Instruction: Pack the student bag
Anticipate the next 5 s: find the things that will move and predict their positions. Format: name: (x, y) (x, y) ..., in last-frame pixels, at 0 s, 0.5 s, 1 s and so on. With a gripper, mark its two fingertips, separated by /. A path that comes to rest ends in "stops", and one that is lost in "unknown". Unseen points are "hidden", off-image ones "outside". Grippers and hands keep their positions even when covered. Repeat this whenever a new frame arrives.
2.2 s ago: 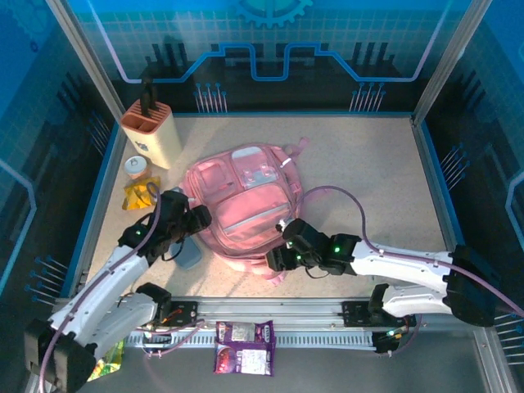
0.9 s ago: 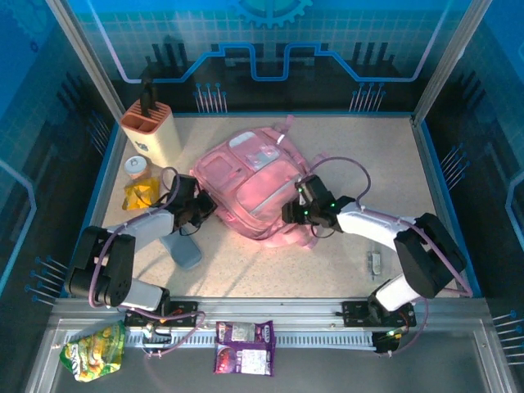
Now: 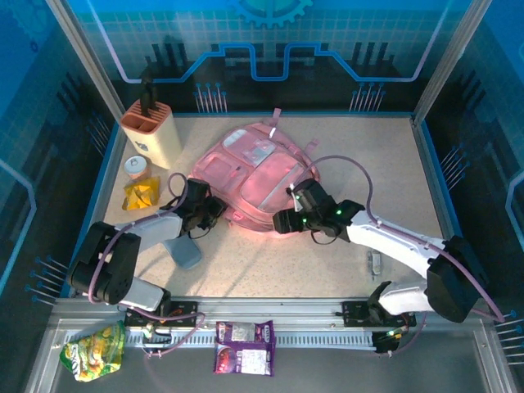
pink backpack: (255, 179) (262, 178) (270, 177) (271, 177) (272, 178) (271, 178) stops
robot's left gripper: (221, 214)/(225, 208) (233, 214)/(233, 213) (247, 217)/(247, 216) (250, 218)/(251, 217) (251, 218)/(252, 218) (250, 218)/(251, 217) (250, 216)/(250, 215) (251, 216)/(251, 216) (251, 215)/(252, 215) (247, 212)/(247, 212) (240, 211)/(240, 211)
robot's right gripper: (278, 221)/(296, 217) (260, 239)/(279, 232) (254, 231)/(266, 227) (258, 226)/(267, 224) (259, 231)/(267, 229) (258, 229)/(264, 228) (262, 227)/(262, 227) (261, 227)/(265, 226) (259, 225)/(265, 223) (262, 221)/(263, 221) (286, 226)/(287, 226)

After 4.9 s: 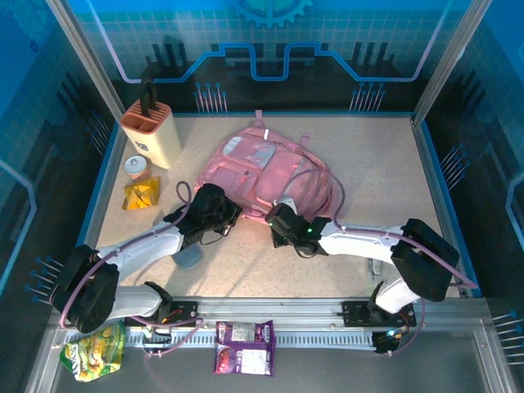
pink backpack: (267, 178) (269, 178) (265, 177) (266, 177) (267, 176) (267, 176) (266, 175) (262, 175) (256, 177) stops
robot's left gripper: (240, 211)/(240, 211) (240, 211)/(240, 211) (241, 211)/(241, 211) (233, 203)/(233, 203) (230, 209)/(238, 196) (271, 227)/(279, 213) (278, 222)/(278, 221) (262, 215)/(263, 214) (232, 212)/(242, 202) (257, 235)/(267, 220) (272, 228)/(274, 223)
robot's right gripper: (282, 228)/(282, 227) (288, 227)/(289, 227) (285, 225)/(288, 224) (298, 225)/(298, 225) (299, 230)/(299, 230) (298, 233)/(298, 232) (299, 229)/(299, 229) (311, 217)/(312, 217) (298, 228)/(299, 228) stops

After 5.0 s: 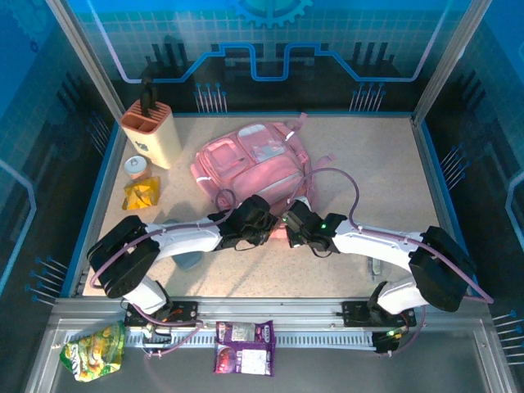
pink backpack: (255, 178) (257, 184) (260, 189) (261, 194) (264, 193) (275, 186) (280, 182) (281, 181) (281, 181) (276, 181) (271, 182)
robot's left gripper: (272, 228)/(275, 223) (261, 223)/(261, 223) (236, 217)/(236, 217) (235, 222)/(239, 218) (237, 248)/(249, 234) (235, 223)/(243, 212) (216, 211)/(227, 197) (237, 241)/(247, 225) (259, 230)/(264, 219) (251, 220)/(251, 219) (229, 214)/(229, 214)
robot's right gripper: (298, 229)/(298, 228) (299, 225)/(300, 225) (314, 217)/(315, 216) (323, 224)/(323, 224) (322, 226)/(323, 226) (304, 237)/(304, 237) (274, 232)/(275, 232) (276, 235)/(276, 234) (277, 235)/(277, 235) (284, 232)/(284, 232) (306, 221)/(306, 221)

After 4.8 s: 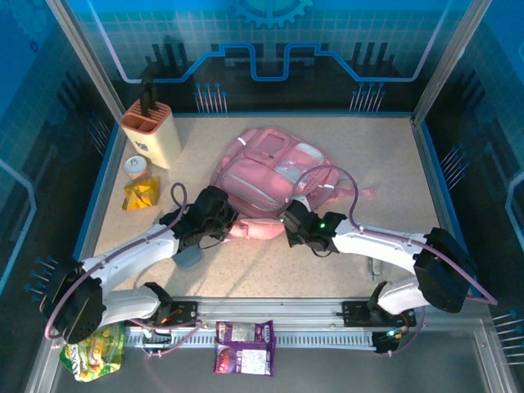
robot's left gripper: (234, 216)/(234, 215) (226, 214)/(226, 214) (226, 215)/(227, 215) (229, 211)/(242, 202) (255, 215)/(274, 209) (275, 218)/(293, 213) (274, 233)/(286, 230) (250, 218)/(262, 214) (230, 208)/(246, 204) (272, 206)/(287, 205) (277, 199)/(287, 200)
robot's right gripper: (298, 227)/(299, 227) (314, 213)/(315, 213) (316, 211)/(317, 211) (305, 189)/(324, 190) (307, 187)/(316, 191) (305, 186)/(314, 192) (308, 179)/(309, 180) (307, 173)/(307, 173) (296, 188)/(296, 188) stops

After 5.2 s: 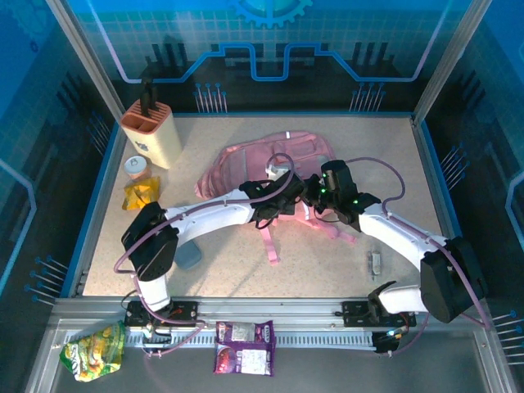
robot's left gripper: (277, 199)/(283, 199) (269, 201)/(278, 201) (272, 200)/(279, 200) (272, 203)/(282, 202) (275, 198)/(280, 198) (273, 194)/(281, 194) (273, 201)/(282, 201) (272, 200)/(278, 200) (274, 200)/(274, 200) (257, 208)/(257, 208) (256, 209)/(256, 209)
robot's right gripper: (295, 189)/(296, 189) (294, 189)/(294, 189) (294, 189)/(295, 189) (294, 189)/(294, 189) (295, 187)/(295, 187) (294, 187)/(295, 187) (294, 188)/(294, 188) (293, 188)/(294, 188) (294, 188)/(295, 188) (304, 181)/(304, 182) (307, 169)/(307, 170)

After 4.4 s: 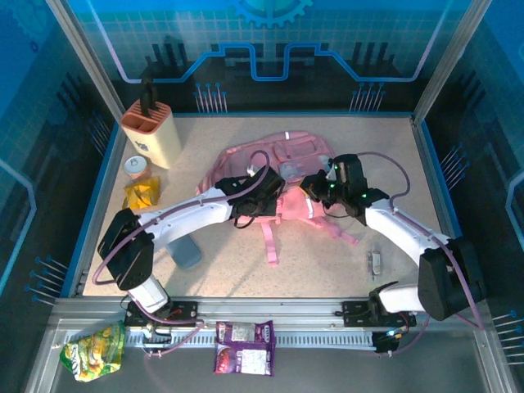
pink backpack: (269, 178) (271, 175) (274, 172) (274, 172) (276, 173) (280, 176) (283, 178) stops
robot's left gripper: (264, 204)/(264, 204) (255, 209)/(255, 209) (254, 209)/(258, 209) (256, 209)/(256, 209) (245, 211)/(245, 211) (275, 215)/(275, 215) (277, 214)/(278, 214) (276, 215)/(276, 215) (275, 215)/(281, 215) (270, 213)/(270, 213) (257, 206)/(257, 206)
robot's right gripper: (301, 185)/(301, 185) (307, 170)/(307, 170) (307, 171)/(307, 171) (307, 172)/(308, 172) (312, 157)/(313, 158) (312, 164)/(326, 176) (292, 200)/(302, 210) (293, 202)/(293, 202) (293, 202)/(293, 202) (295, 199)/(295, 200) (300, 188)/(300, 189)

